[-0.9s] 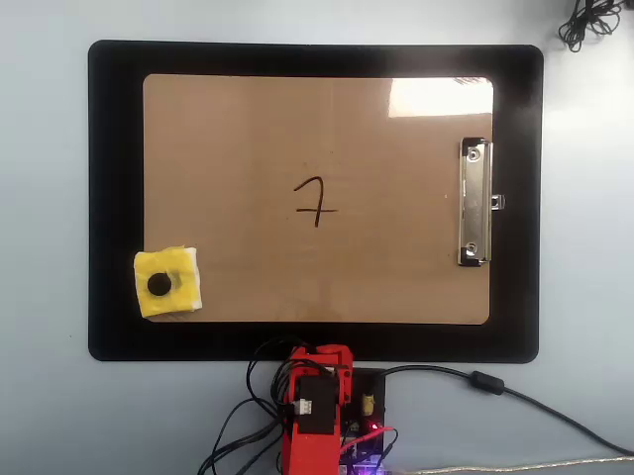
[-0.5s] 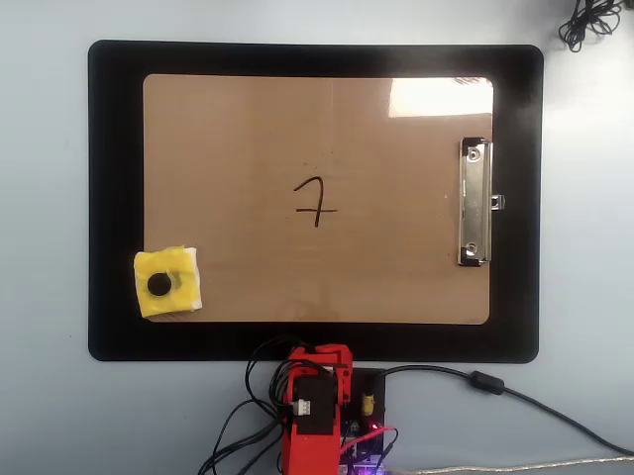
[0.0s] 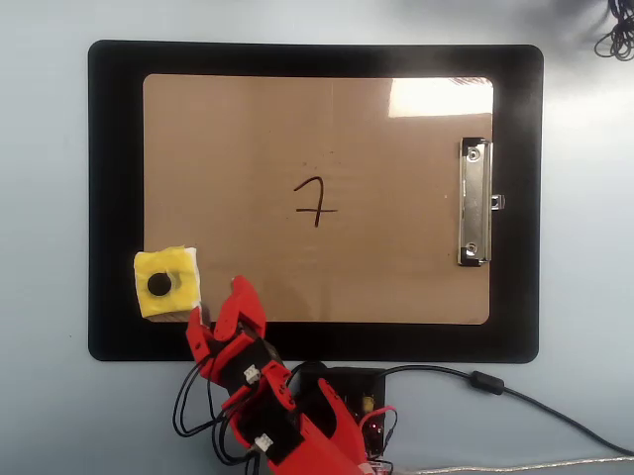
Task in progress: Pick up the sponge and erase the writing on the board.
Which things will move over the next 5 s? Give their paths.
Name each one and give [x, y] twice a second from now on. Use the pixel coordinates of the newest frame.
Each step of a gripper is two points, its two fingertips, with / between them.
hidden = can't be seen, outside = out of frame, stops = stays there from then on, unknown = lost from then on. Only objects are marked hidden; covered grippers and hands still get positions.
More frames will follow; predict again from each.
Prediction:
yellow sponge with black knob: [167, 282] [167, 282] [167, 282] [169, 280] [180, 261] [310, 256] [326, 239] [331, 228] [330, 233] [320, 254] [312, 263]
red robot gripper: [197, 308]/[237, 277] [154, 316]/[183, 282] [143, 294]/[169, 261] [149, 281]/[166, 259] [159, 259]/[181, 240] [296, 240]/[323, 240] [313, 223]/[339, 225] [319, 212]/[345, 215] [319, 217]/[344, 219] [311, 237]/[333, 237] [303, 242]/[322, 242]

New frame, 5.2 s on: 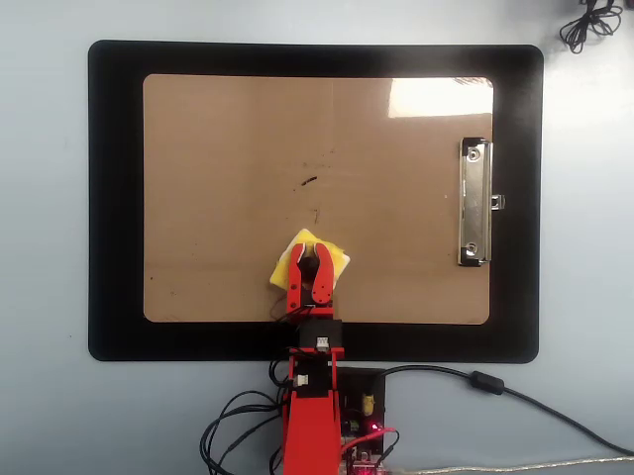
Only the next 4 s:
yellow sponge with black knob: [309, 267] [315, 225] [317, 190] [304, 210] [271, 231] [225, 232] [166, 277] [174, 275] [174, 275]
red robot gripper: [300, 244]/[318, 243] [307, 200]/[324, 201] [309, 164]/[326, 164] [293, 185]/[310, 184] [256, 208]/[273, 204] [203, 213]/[220, 204] [136, 265]/[150, 250] [120, 283]/[154, 250] [291, 340]/[302, 337]

